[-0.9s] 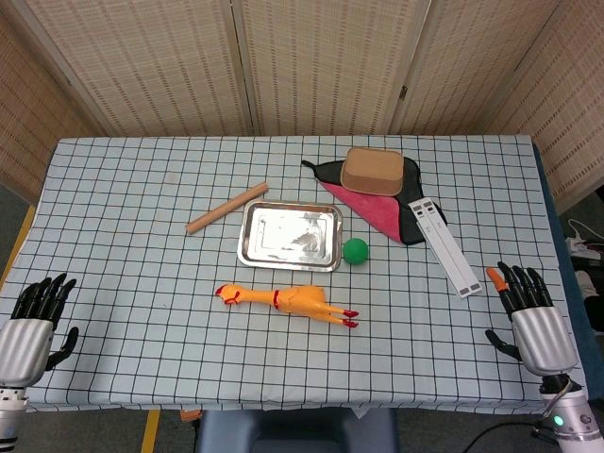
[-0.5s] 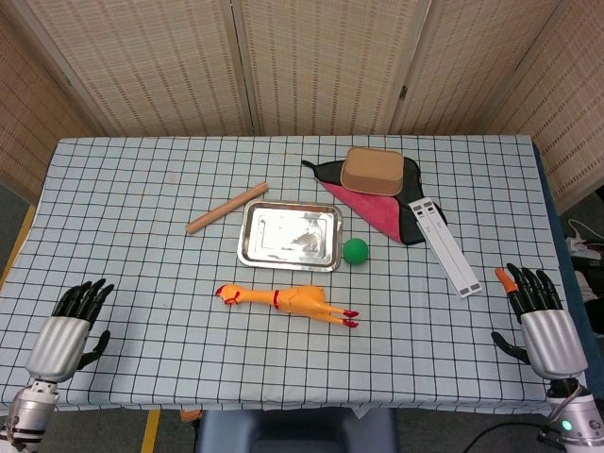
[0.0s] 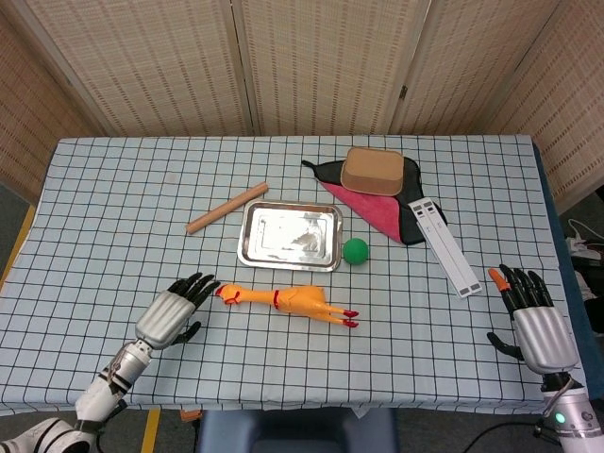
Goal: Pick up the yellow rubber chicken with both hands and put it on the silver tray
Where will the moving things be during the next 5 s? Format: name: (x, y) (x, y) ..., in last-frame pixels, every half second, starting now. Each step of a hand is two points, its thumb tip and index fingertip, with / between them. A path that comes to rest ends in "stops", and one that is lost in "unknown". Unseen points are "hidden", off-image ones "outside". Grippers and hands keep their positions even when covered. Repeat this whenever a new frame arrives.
left robot hand: (199, 323)/(219, 283) (234, 310)/(255, 274) (247, 307)/(264, 282) (254, 303)/(262, 289) (252, 305)/(259, 290) (246, 300)/(253, 284) (245, 299)/(252, 282) (241, 304)/(248, 287) (234, 306)/(243, 288) stops
right robot hand: (489, 334)/(491, 270) (494, 329)/(499, 265) (498, 328)/(503, 263) (488, 328)/(492, 263) (436, 324)/(430, 258) (359, 324)/(342, 261) (318, 317)/(301, 265) (307, 311)/(295, 273) (308, 317)/(292, 270) (307, 328)/(288, 260) (301, 311)/(290, 280)

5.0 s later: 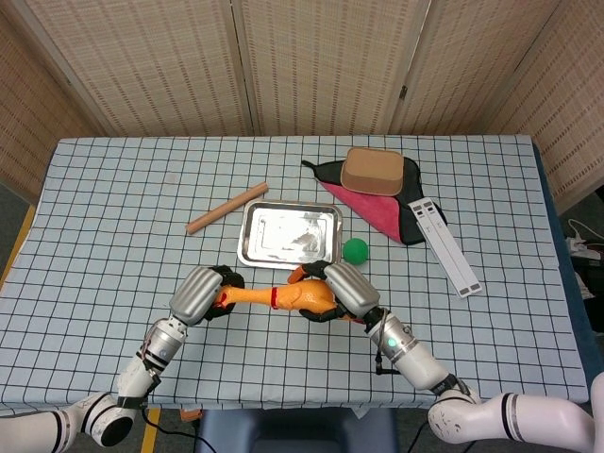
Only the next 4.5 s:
yellow rubber chicken: (293, 298) (291, 303) (279, 278) (269, 246) (270, 230) (277, 228) (288, 239) (293, 244) (288, 248) (287, 249)
silver metal tray: (290, 236) (290, 236) (290, 236) (290, 236) (290, 236) (290, 236) (303, 240) (309, 242) stops
green ball: (355, 251) (355, 251) (355, 251) (355, 251) (355, 251) (355, 251) (367, 253) stops
left robot hand: (233, 304)/(242, 287) (229, 298)/(238, 281) (222, 276)/(229, 258) (217, 249)/(221, 231) (219, 238)/(224, 220) (227, 234)/(228, 195) (240, 244)/(242, 199) (247, 253)/(253, 210) (251, 259)/(259, 217) (213, 270)/(223, 223)
right robot hand: (301, 311)/(290, 280) (306, 320)/(293, 288) (349, 319)/(336, 259) (388, 315)/(375, 239) (397, 306)/(388, 232) (404, 305)/(396, 231) (414, 307)/(407, 232) (420, 309)/(414, 232) (422, 313)/(416, 235) (449, 319)/(444, 246)

